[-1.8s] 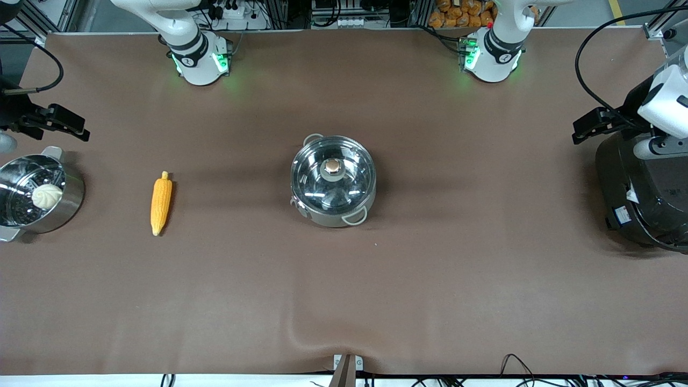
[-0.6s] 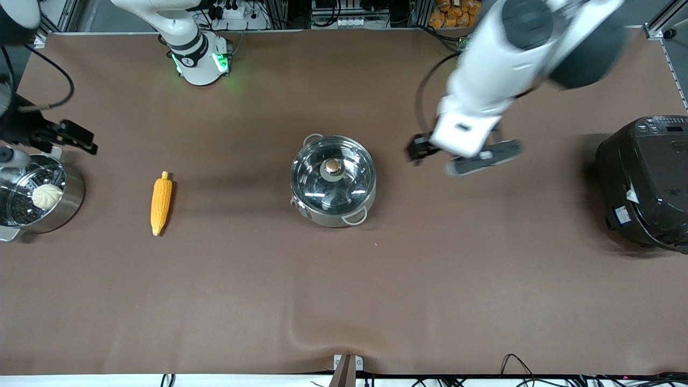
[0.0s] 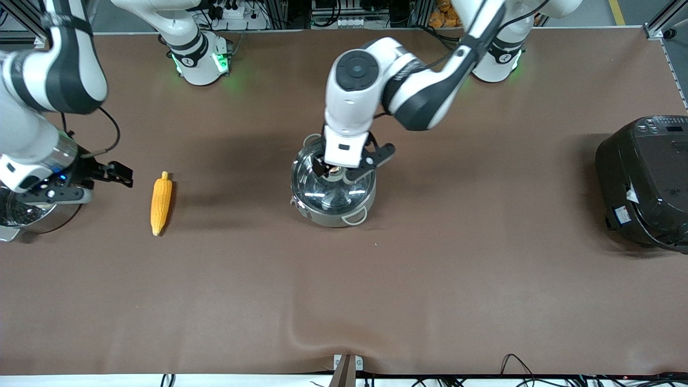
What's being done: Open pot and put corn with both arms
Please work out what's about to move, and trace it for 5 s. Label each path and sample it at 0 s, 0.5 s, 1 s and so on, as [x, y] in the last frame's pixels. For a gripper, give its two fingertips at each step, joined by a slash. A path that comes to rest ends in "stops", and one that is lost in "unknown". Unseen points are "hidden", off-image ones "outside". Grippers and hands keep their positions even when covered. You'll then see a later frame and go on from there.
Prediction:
yellow corn cob: [161, 204] [161, 204] [161, 204] [161, 204] [161, 204] [163, 204] [165, 204] [160, 207] [164, 204] [219, 183] [270, 165]
glass pot lid with knob: [333, 174] [333, 174] [333, 174] [333, 174] [333, 174] [333, 174] [349, 164] [427, 172] [496, 183] [511, 195] [508, 202]
robot's left gripper: [326, 174]/[353, 156] [322, 175]/[347, 155] [323, 176]/[347, 156] [322, 174]/[345, 154] [323, 174]/[345, 156] [327, 173]/[339, 163] [337, 161]/[350, 150] [417, 157]/[435, 147] [504, 184]/[521, 178] [511, 192]/[525, 187] [503, 202]/[517, 197]
robot's right gripper: [93, 186]/[129, 184] [115, 198]/[147, 197] [127, 203]/[157, 202] [132, 206]/[160, 204] [139, 205]/[166, 203] [151, 205]/[176, 203] [157, 206]/[172, 204] [154, 212]/[164, 210] [153, 210]/[164, 208] [215, 185]/[227, 186] [266, 164]/[278, 167]

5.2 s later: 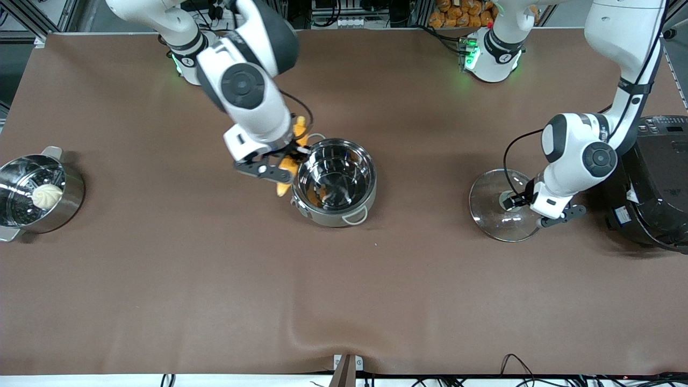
yellow corn cob: [291, 157] [324, 166] [336, 174] [338, 180] stops
robot's left gripper: [508, 207]/[527, 200] [523, 212]/[552, 202] [542, 208]/[577, 199] [572, 184]/[612, 175] [575, 163]/[618, 157] [570, 153]/[613, 148] [570, 149]/[615, 146] [573, 147]/[618, 144] stops
robot's right gripper: [285, 158]/[297, 161] [321, 164]/[332, 168] [331, 172]/[341, 175] [323, 171]/[348, 179] [289, 178]/[319, 192] [183, 148]/[219, 160] [80, 146]/[123, 149] [12, 142]/[58, 143] [2, 142]/[50, 143] [19, 144]/[65, 146] [47, 138]/[88, 140]

